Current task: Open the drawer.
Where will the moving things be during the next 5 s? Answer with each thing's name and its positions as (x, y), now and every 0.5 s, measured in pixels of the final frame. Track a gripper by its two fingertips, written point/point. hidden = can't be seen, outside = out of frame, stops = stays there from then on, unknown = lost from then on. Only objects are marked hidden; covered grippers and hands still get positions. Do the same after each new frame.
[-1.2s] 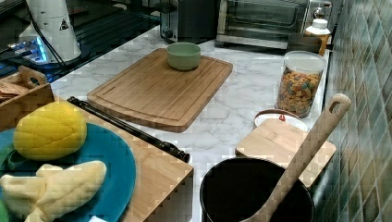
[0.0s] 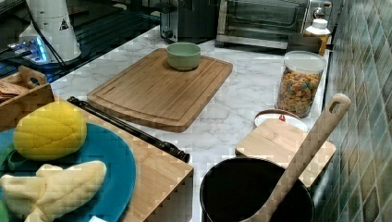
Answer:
wooden drawer with black handle: (81, 173) (81, 173) (81, 173) (81, 173) (81, 173) (81, 173) (81, 173) (81, 173) (81, 173) (97, 159) (114, 146)
black two-finger robot gripper: (130, 12)/(165, 10) (132, 43)/(168, 39) (130, 66)/(167, 60) (127, 89)/(165, 82) (126, 104)/(162, 94) (124, 117)/(159, 105) (122, 128)/(156, 115) (118, 138)/(152, 126) (114, 148)/(149, 137) (129, 136)/(162, 126) (144, 125)/(175, 114)

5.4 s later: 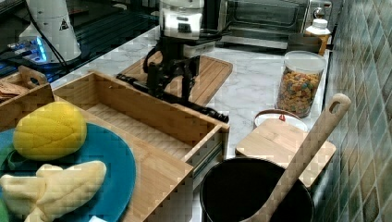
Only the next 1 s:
wooden drawer with black handle: (127, 135) (143, 123) (153, 115)
black two-finger robot gripper: (156, 116)/(185, 105) (169, 104)/(196, 95) (176, 97)/(203, 88)

